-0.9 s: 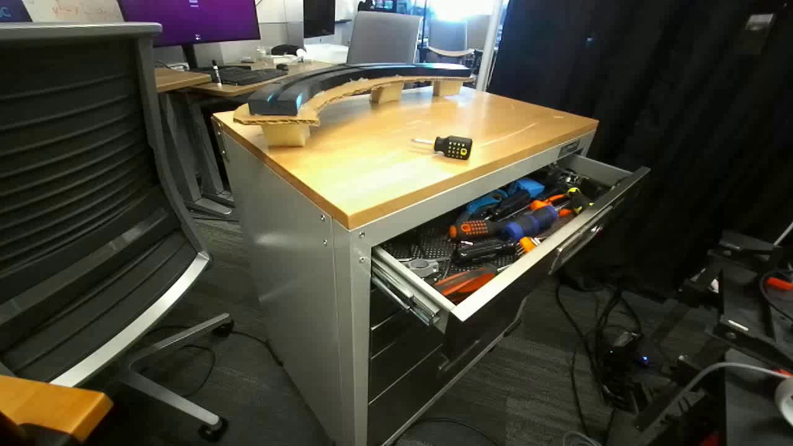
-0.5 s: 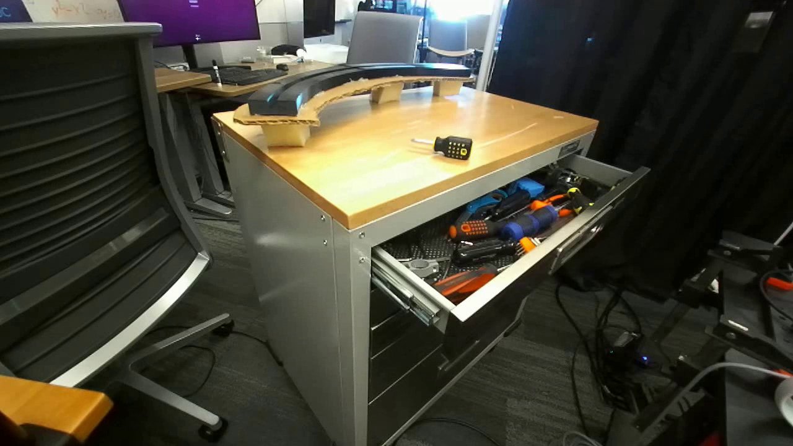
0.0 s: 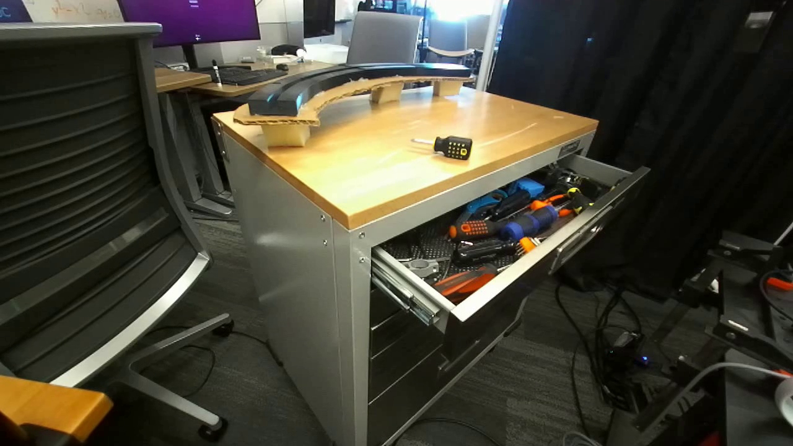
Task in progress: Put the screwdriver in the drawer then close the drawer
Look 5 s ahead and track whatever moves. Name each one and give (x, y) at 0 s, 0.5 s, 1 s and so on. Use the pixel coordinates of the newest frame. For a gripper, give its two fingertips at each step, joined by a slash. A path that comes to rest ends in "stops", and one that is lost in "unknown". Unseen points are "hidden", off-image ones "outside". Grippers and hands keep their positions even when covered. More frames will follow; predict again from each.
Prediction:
stubby black and yellow screwdriver: (447, 146) (447, 146) (447, 146) (447, 148) (447, 155) (447, 162) (448, 185) (450, 224) (451, 242) (451, 242) (441, 235)
metal tool drawer with black front: (503, 240) (503, 240) (503, 240) (503, 240) (503, 240) (503, 240) (503, 240) (503, 240) (503, 240) (503, 240) (486, 234)
gripper: (743, 50)/(741, 54) (743, 50)/(741, 54) (681, 93)/(677, 88) (541, 143)/(525, 146) (463, 126)/(445, 140) (462, 149)/(445, 165) (463, 175)/(452, 184) (516, 154)/(503, 161) (639, 176)/(635, 180) (629, 233)/(627, 236) (566, 244)/(565, 246)

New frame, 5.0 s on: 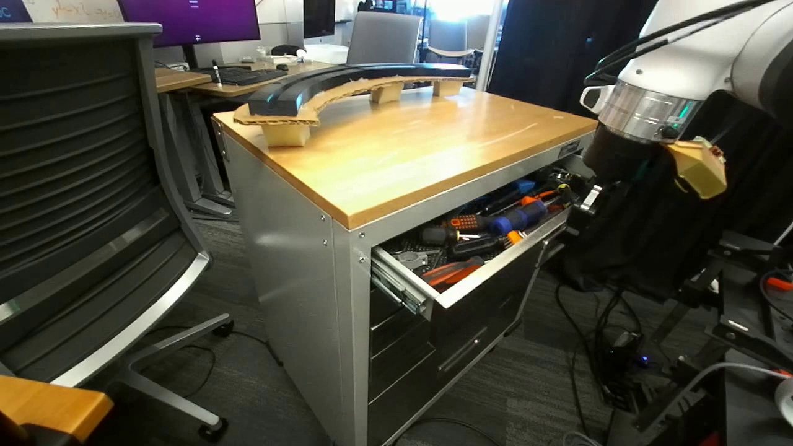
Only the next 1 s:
metal tool drawer with black front: (486, 234) (459, 225) (442, 218)
gripper: (566, 244)/(565, 246) (530, 226)/(529, 227) (487, 209)/(484, 212)

